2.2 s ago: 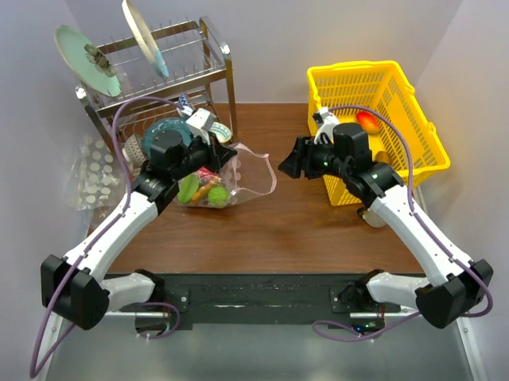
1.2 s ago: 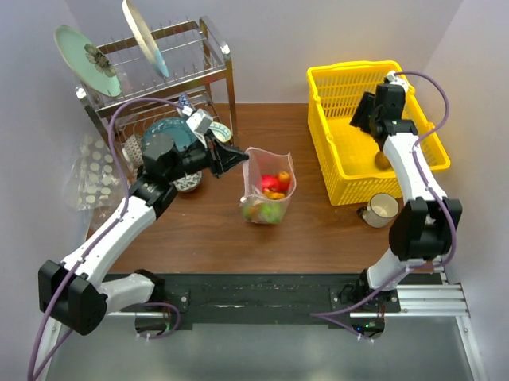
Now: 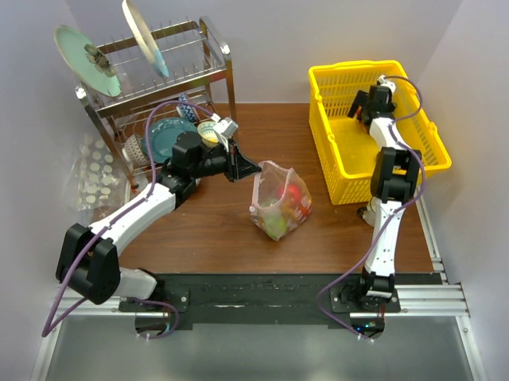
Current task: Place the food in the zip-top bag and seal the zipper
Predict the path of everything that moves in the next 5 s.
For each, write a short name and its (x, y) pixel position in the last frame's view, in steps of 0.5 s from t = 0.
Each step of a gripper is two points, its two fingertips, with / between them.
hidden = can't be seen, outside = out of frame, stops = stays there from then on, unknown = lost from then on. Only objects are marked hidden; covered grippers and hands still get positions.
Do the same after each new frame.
clear zip-top bag with toy food: (280, 199) (280, 199) (279, 199) (279, 199) (278, 199) (278, 200) (277, 200) (271, 196) (253, 186) stops
red-orange toy mango: (365, 120) hidden (360, 118) (354, 112) (336, 126) (294, 151) (263, 170) (268, 174) (261, 191) stops
robot's left gripper: (261, 168)/(261, 168) (260, 167)/(260, 167) (259, 168)/(259, 168) (259, 166)/(259, 166) (258, 167)/(258, 167) (258, 167)/(258, 167) (260, 168)/(260, 168) (258, 156)/(258, 156) stops
robot's right gripper: (356, 114)/(377, 122) (359, 123)/(369, 128) (354, 119)/(366, 124) (349, 113)/(361, 119) (330, 131)/(342, 132) (290, 166)/(297, 160) (258, 184)/(263, 175) (268, 183)/(278, 173) (273, 186)/(288, 172) (287, 179)/(296, 175) (283, 176)/(283, 176)

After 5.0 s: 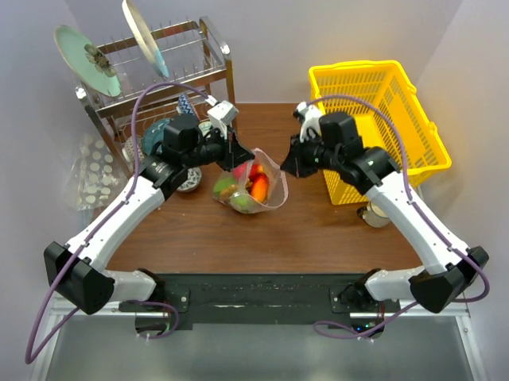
clear zip-top bag with toy food: (251, 183) (255, 183) (254, 185) (254, 193) stops
red-orange toy mango: (259, 189) (264, 192) (266, 195) stops
brown toy kiwi: hidden hidden hidden (384, 160) (384, 160) hidden (383, 159) (376, 150) (363, 132) (306, 156) (278, 188)
robot's left gripper: (254, 155)/(254, 155) (249, 148)/(249, 148) (251, 153)/(251, 153) (253, 166)/(253, 166) stops
robot's right gripper: (282, 167)/(282, 167) (281, 161)/(304, 153) (355, 133)/(390, 137) (374, 144)/(404, 150) (368, 155)/(395, 156) (369, 162)/(395, 161) (379, 158)/(392, 159) (368, 154)/(381, 156) (361, 121)/(375, 124) (296, 163)/(303, 160) (269, 196)/(274, 188)

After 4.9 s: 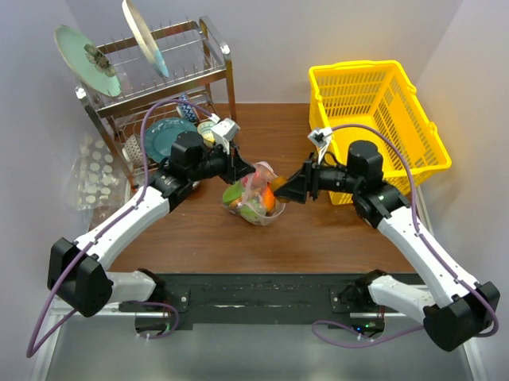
clear zip-top bag with toy food: (255, 194) (255, 191) (258, 187) (256, 186) (255, 187) (259, 186) (262, 186) (264, 185) (262, 186) (262, 185) (257, 187)
red-orange toy mango: (268, 198) (267, 196) (266, 190) (265, 188) (263, 190) (268, 191) (270, 191) (270, 191) (270, 192) (269, 193) (267, 201)
brown toy kiwi: (280, 188) (267, 185) (267, 194) (266, 197) (263, 200) (265, 198) (263, 198) (261, 195) (259, 196) (259, 195) (248, 202)
robot's left gripper: (255, 168)/(255, 168) (259, 162)/(259, 162) (256, 162)/(256, 162) (255, 161)/(255, 161) (253, 162)/(253, 162) (249, 165)/(260, 172) (229, 186)/(246, 204) (232, 204)/(245, 218) (237, 199)/(244, 207) (242, 204)/(242, 204) (240, 195)/(240, 195)
robot's right gripper: (275, 192)/(280, 185) (260, 189)/(269, 183) (258, 182)/(278, 171) (277, 180)/(298, 169) (285, 189)/(295, 186) (289, 179)/(290, 179) (288, 176)/(288, 176) (283, 173)/(283, 173) (279, 174)/(279, 174) (279, 174)/(279, 174) (284, 177)/(303, 172)

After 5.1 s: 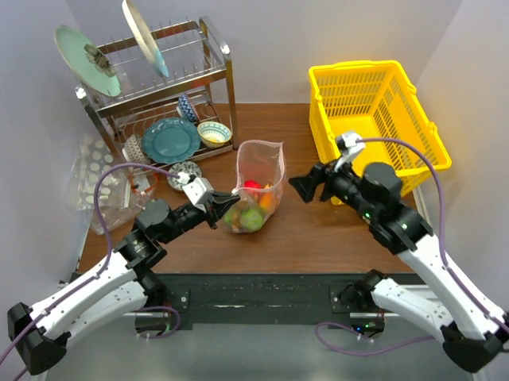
clear zip-top bag with toy food: (256, 187) (257, 196) (258, 198) (258, 197) (258, 198) (258, 198) (255, 203) (248, 204) (244, 202) (231, 178) (221, 157)
red-orange toy mango: (266, 202) (269, 211) (270, 216) (270, 214) (270, 214) (269, 214) (268, 218) (260, 224) (256, 222) (245, 202) (236, 175)
brown toy kiwi: (246, 204) (246, 214) (247, 218) (247, 217) (247, 217) (247, 215) (245, 208) (237, 204) (234, 202) (223, 190) (213, 171)
robot's left gripper: (239, 195)/(239, 195) (238, 208)/(238, 208) (242, 210)/(242, 210) (243, 208)/(243, 208) (243, 210)/(243, 210) (239, 208)/(239, 208) (222, 194)/(222, 194) (200, 187)/(200, 187) (196, 186)/(196, 186) (180, 161)/(180, 161) (172, 136)/(174, 136)
robot's right gripper: (289, 179)/(309, 169) (268, 199)/(269, 174) (255, 212)/(249, 188) (244, 216)/(238, 197) (240, 208)/(237, 198) (239, 205)/(239, 204) (243, 193)/(242, 192) (274, 182)/(275, 181) (290, 176)/(291, 176) (263, 134)/(264, 134) (239, 106)/(242, 103)

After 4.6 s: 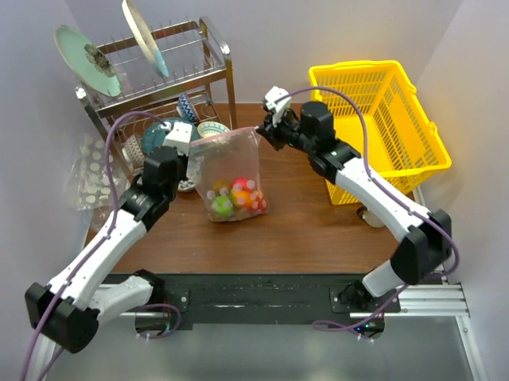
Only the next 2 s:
clear zip-top bag with toy food: (229, 175) (220, 154) stops
red-orange toy mango: (243, 199) (235, 171) stops
brown toy kiwi: (221, 188) (212, 168) stops
robot's left gripper: (177, 156)/(177, 156) (168, 134)/(174, 134) (161, 132)/(187, 135) (165, 166)/(193, 170) (161, 183)/(189, 188)
robot's right gripper: (259, 128)/(259, 128) (236, 108)/(244, 102) (249, 107)/(276, 94) (298, 171)/(325, 169) (310, 208)/(333, 202)

